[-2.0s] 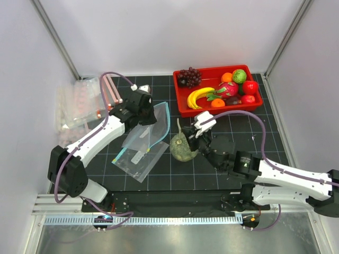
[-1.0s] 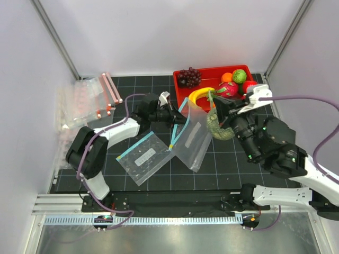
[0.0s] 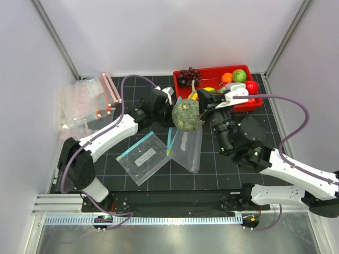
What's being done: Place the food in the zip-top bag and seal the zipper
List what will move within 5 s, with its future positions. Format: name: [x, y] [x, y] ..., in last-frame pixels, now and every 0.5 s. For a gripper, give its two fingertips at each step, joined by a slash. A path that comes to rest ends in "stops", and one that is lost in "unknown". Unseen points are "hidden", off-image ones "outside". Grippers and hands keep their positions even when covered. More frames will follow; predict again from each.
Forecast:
green netted melon: [188, 115] [207, 122] [200, 123] [196, 128] [195, 129] [195, 128] [192, 133] [192, 141] [191, 144] [210, 146] [215, 145]
clear zip-top bag with blue zipper: [185, 140] [173, 133] [170, 136] [172, 138] [177, 136] [182, 134] [184, 133] [184, 132] [185, 131] [186, 137] [183, 139]
robot's left gripper: [181, 124]/[181, 124] [173, 118]/[173, 118] [182, 129]/[182, 129] [183, 130]/[183, 130] [186, 131]/[186, 131] [195, 124]/[195, 124] [201, 124]/[202, 124] [197, 126]/[198, 126] [195, 129]/[195, 128] [194, 136]/[194, 136] [191, 139]/[191, 139]
robot's right gripper: [200, 88]/[200, 88] [224, 95]/[224, 95] [206, 95]/[206, 95] [194, 99]/[195, 99] [191, 102]/[191, 102] [186, 102]/[186, 102] [192, 105]/[193, 105] [198, 107]/[198, 107] [203, 110]/[203, 110] [210, 115]/[211, 115] [210, 117]/[211, 117]

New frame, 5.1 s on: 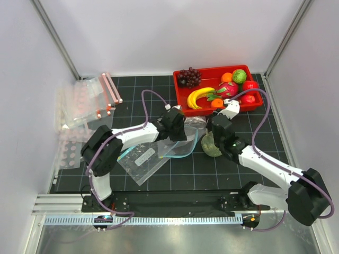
green netted melon: [213, 144] [208, 139] [199, 138] [187, 144] [179, 152] [186, 155] [193, 157] [195, 158] [194, 158] [190, 163] [188, 158]
clear zip-top bag with blue zipper: [182, 139] [170, 134] [163, 128] [153, 129] [145, 126] [141, 127] [139, 126] [137, 127] [136, 129] [136, 129] [142, 125]
robot's left gripper: [186, 139]/[186, 139] [172, 124]/[173, 124] [169, 120]/[169, 120] [156, 123]/[156, 123] [147, 122]/[148, 122] [146, 121]/[146, 121] [146, 121]/[147, 121] [146, 121]/[146, 121] [144, 121]/[144, 121] [144, 121]/[144, 121] [150, 124]/[150, 124]
robot's right gripper: [211, 115]/[212, 115] [198, 118]/[216, 120] [193, 132]/[210, 130] [178, 145]/[191, 135] [161, 149]/[166, 137] [172, 156]/[177, 146] [176, 160]/[180, 151] [177, 159]/[180, 151] [178, 158]/[179, 156] [175, 152]/[175, 152] [178, 141]/[178, 141]

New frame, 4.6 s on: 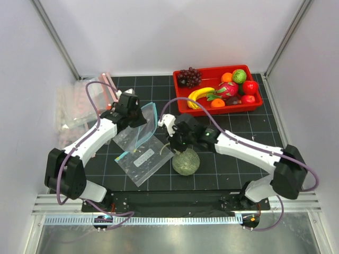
green netted melon: [186, 162] [189, 157] [193, 151] [196, 147] [200, 147] [204, 147] [206, 142] [208, 140] stops
clear zip-top bag with blue zipper: [137, 129] [144, 123] [151, 118] [157, 115] [160, 123] [163, 131] [164, 133] [168, 135] [172, 136] [174, 137] [177, 141]
robot's left gripper: [146, 122]/[146, 122] [150, 123]/[150, 123] [153, 113]/[153, 113] [162, 107]/[162, 107] [162, 114]/[163, 114] [167, 121]/[167, 121] [169, 125]/[169, 125] [174, 125]/[174, 125] [181, 125]/[181, 125] [181, 127]/[182, 127] [186, 132]/[186, 132]
robot's right gripper: [172, 146]/[172, 146] [182, 137]/[182, 137] [193, 134]/[194, 134] [206, 128]/[206, 128] [215, 130]/[215, 130] [219, 131]/[219, 131] [222, 127]/[222, 127] [225, 127]/[225, 127] [226, 125]/[226, 125] [227, 124]/[227, 124] [225, 126]/[225, 126]

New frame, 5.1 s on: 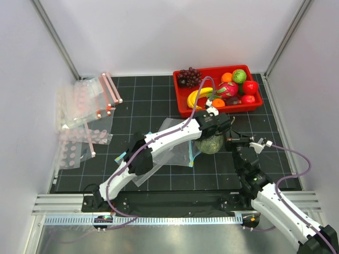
green netted melon: [209, 141] [209, 144] [207, 146] [204, 148] [205, 151] [206, 152] [207, 152] [203, 154] [205, 156] [201, 157] [202, 157]
clear zip-top bag with blue zipper: [178, 143] [179, 143] [179, 142] [177, 140] [175, 141] stops
robot's left gripper: [187, 133]/[187, 133] [191, 136]/[191, 136] [195, 136]/[196, 137] [195, 137]/[195, 137] [195, 137]/[195, 137] [194, 137]/[195, 137] [193, 138]/[194, 138] stops
robot's right gripper: [225, 126]/[225, 126] [222, 130]/[222, 130] [219, 131]/[219, 131] [216, 131]/[216, 131] [216, 131]/[216, 135] [224, 131]/[228, 142] [225, 149]/[230, 158] [216, 149]/[219, 156] [220, 148]/[224, 158] [216, 156]/[220, 167] [218, 151]/[221, 159]

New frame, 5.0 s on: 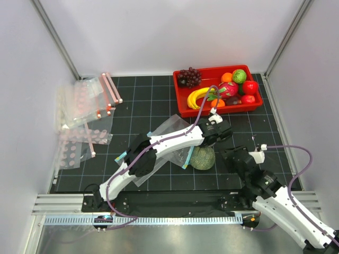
green netted melon: [202, 157] [201, 157] [197, 158] [190, 158] [186, 158] [186, 158] [186, 158] [185, 159] [185, 159] [185, 156] [181, 153]
clear zip-top bag with blue zipper: [172, 140] [172, 140] [169, 137] [168, 136] [166, 135] [161, 135] [160, 136] stops
robot's left gripper: [192, 139]/[192, 139] [192, 140]/[192, 140] [191, 139]/[191, 139] [192, 141]/[192, 141] [190, 141]/[193, 144] [188, 139]/[191, 141] [185, 141]/[187, 142] [185, 138]/[185, 138] [184, 135]/[184, 135] [186, 144]/[186, 144] [191, 152]/[191, 153]
robot's right gripper: [219, 151]/[222, 158] [218, 160]/[220, 161] [204, 171]/[206, 172] [201, 166]/[204, 167] [199, 161]/[202, 162] [198, 162]/[201, 163] [194, 166]/[198, 166] [193, 166]/[197, 166] [191, 166]/[194, 166] [191, 166]/[195, 166] [191, 159]/[195, 159]

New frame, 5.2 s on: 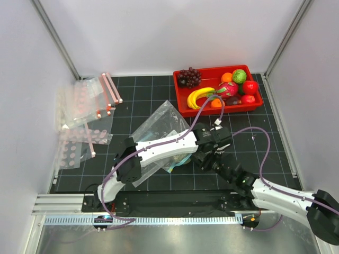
green netted melon: [180, 152] [176, 151] [177, 151] [177, 150] [176, 149] [175, 149] [175, 149] [176, 149] [176, 149] [177, 147] [177, 142]
clear zip-top bag with blue zipper: [162, 138] [162, 135] [173, 141] [178, 146] [175, 144] [175, 143] [175, 143] [175, 143] [178, 143] stops
robot's left gripper: [194, 154]/[194, 154] [189, 157]/[189, 157] [192, 160]/[193, 160] [192, 161]/[192, 161] [192, 159]/[200, 167] [182, 151]/[195, 162] [141, 155]/[158, 161] [134, 152]/[152, 154] [149, 156]/[164, 161] [153, 157]/[167, 160] [168, 152]/[170, 153]
robot's right gripper: [191, 156]/[195, 156] [197, 149]/[200, 149] [210, 153]/[215, 155] [232, 139]/[239, 143] [239, 129]/[251, 134] [232, 124]/[248, 129] [199, 135]/[216, 133] [190, 141]/[202, 140] [186, 142]/[197, 141] [187, 146]/[194, 146] [182, 149]/[186, 149]

